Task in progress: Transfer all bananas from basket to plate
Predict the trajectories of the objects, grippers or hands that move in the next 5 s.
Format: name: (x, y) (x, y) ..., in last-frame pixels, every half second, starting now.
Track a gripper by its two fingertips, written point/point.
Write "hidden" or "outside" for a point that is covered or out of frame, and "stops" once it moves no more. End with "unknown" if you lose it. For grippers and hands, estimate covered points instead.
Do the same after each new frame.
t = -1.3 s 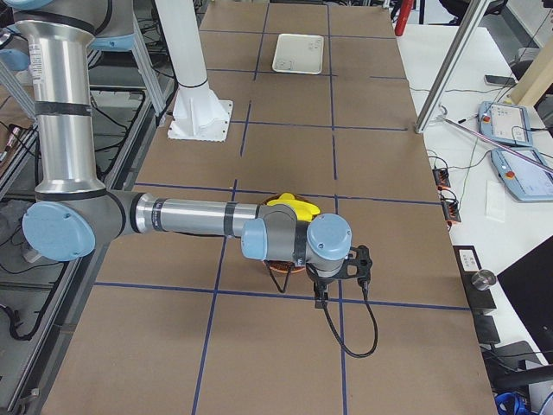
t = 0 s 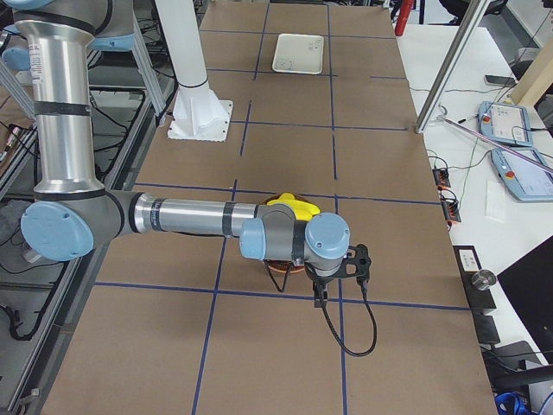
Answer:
robot's right gripper: (318, 265)/(318, 297) (322, 253)/(324, 284) (321, 233)/(325, 263) (303, 226)/(304, 254) (287, 219)/(287, 246) (280, 221)/(281, 247) (278, 224)/(278, 249) (276, 228)/(277, 252) (275, 230)/(276, 254) (275, 235)/(276, 249) (275, 237)/(277, 247)

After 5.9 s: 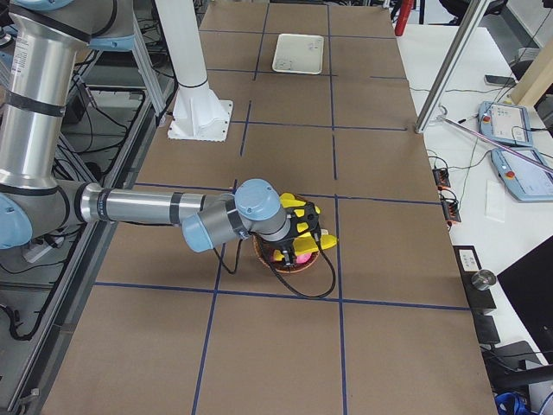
yellow banana: (306, 246) (343, 199) (350, 152) (336, 112) (320, 96) (305, 79) (303, 75) (302, 71) stops
robot's left gripper: outside outside (325, 11)/(324, 16) (328, 35)/(329, 37) (327, 53)/(332, 52) (324, 63)/(330, 60) (315, 70)/(321, 65) (309, 73)/(315, 68) (307, 75)/(312, 70) (305, 75)/(308, 72) (305, 73)/(307, 71)
robot's right gripper: (291, 244)/(294, 257) (335, 207)/(338, 219) (340, 145)/(342, 155) (318, 107)/(319, 116) (299, 84)/(299, 93) (290, 77)/(290, 86) (289, 73)/(289, 82) (288, 70)/(288, 79) (288, 69)/(288, 78) (287, 68)/(288, 77) (287, 63)/(288, 79)

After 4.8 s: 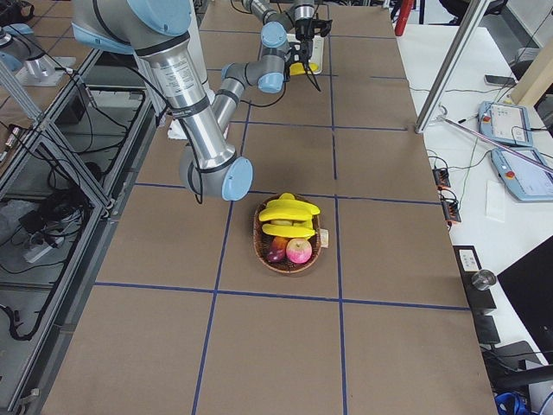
yellow banana: (301, 68) (304, 70) (307, 70) (306, 56) (305, 42) stops
robot's left gripper: (305, 74)/(307, 71) (305, 74)/(307, 72) (316, 73)/(318, 72) (323, 52)/(325, 53) (314, 37)/(316, 39) (311, 35)/(313, 38) (310, 35)/(312, 39) (310, 31)/(314, 39) (316, 28)/(319, 34) (318, 28)/(323, 33) (315, 41)/(321, 46)
robot's right gripper: (287, 67)/(288, 78) (287, 58)/(287, 79) (285, 55)/(286, 78) (297, 66)/(296, 89) (304, 77)/(302, 99) (305, 79)/(303, 101) (305, 80)/(303, 102) (307, 81)/(305, 103) (312, 103)/(309, 125) (301, 140)/(300, 161) (286, 163)/(288, 184)

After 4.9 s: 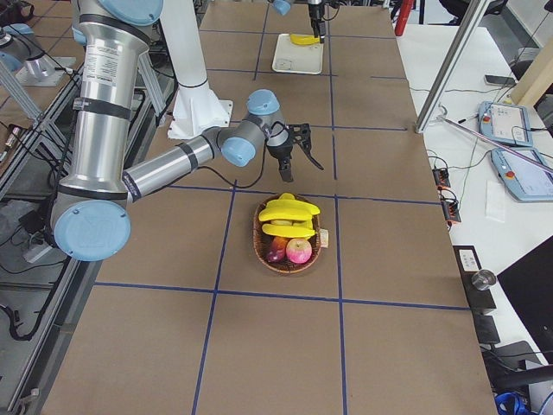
yellow banana: (285, 214) (285, 214) (285, 214) (286, 214) (288, 213) (289, 212) (294, 197) (304, 162) (314, 126) (317, 97) (307, 83)
robot's left gripper: (316, 38)/(321, 43) (314, 46)/(320, 51) (313, 48)/(319, 53) (312, 49)/(318, 54) (312, 49)/(318, 54) (312, 49)/(318, 54) (312, 49)/(317, 54) (312, 51)/(317, 56) (313, 60)/(319, 64) (311, 71)/(320, 68) (306, 74)/(315, 68)
robot's right gripper: (289, 160)/(291, 181) (279, 180)/(282, 201) (278, 192)/(279, 214) (277, 201)/(278, 221) (277, 205)/(277, 222) (279, 209)/(279, 218) (285, 200)/(285, 211) (300, 165)/(301, 177) (311, 122)/(312, 132) (302, 90)/(303, 99) (292, 79)/(293, 88)

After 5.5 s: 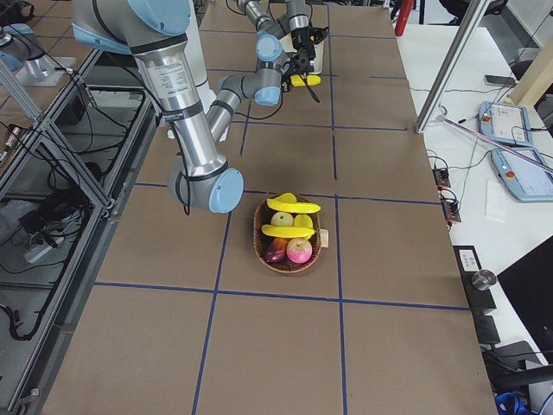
yellow banana: (304, 80) (303, 80) (302, 79) (301, 76) (302, 65) (303, 53) (304, 43) stops
robot's left gripper: (302, 80)/(311, 73) (298, 84)/(306, 78) (300, 85)/(305, 82) (303, 84)/(306, 82) (314, 76)/(317, 75) (316, 52)/(319, 53) (307, 46)/(309, 48) (306, 45)/(308, 47) (307, 44)/(309, 47) (307, 40)/(311, 47) (311, 39)/(314, 45)
robot's right gripper: (290, 77)/(291, 86) (288, 74)/(289, 83) (287, 74)/(288, 85) (285, 65)/(286, 87) (286, 66)/(287, 88) (288, 68)/(289, 91) (289, 70)/(290, 92) (289, 70)/(290, 92) (290, 69)/(291, 92) (291, 70)/(292, 92) (294, 82)/(293, 104)

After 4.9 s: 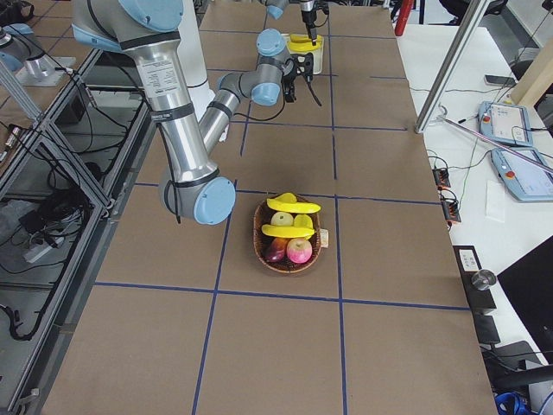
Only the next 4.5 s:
yellow banana: (294, 207) (294, 207) (294, 207) (294, 207) (294, 207) (294, 207) (296, 206) (298, 205) (305, 195) (313, 180)
robot's right gripper: (294, 77)/(293, 99) (286, 112)/(282, 134) (283, 155)/(276, 178) (286, 184)/(277, 206) (285, 188)/(276, 211) (280, 190)/(272, 211) (280, 193)/(272, 214) (280, 198)/(276, 208) (285, 193)/(281, 203) (301, 153)/(299, 162)

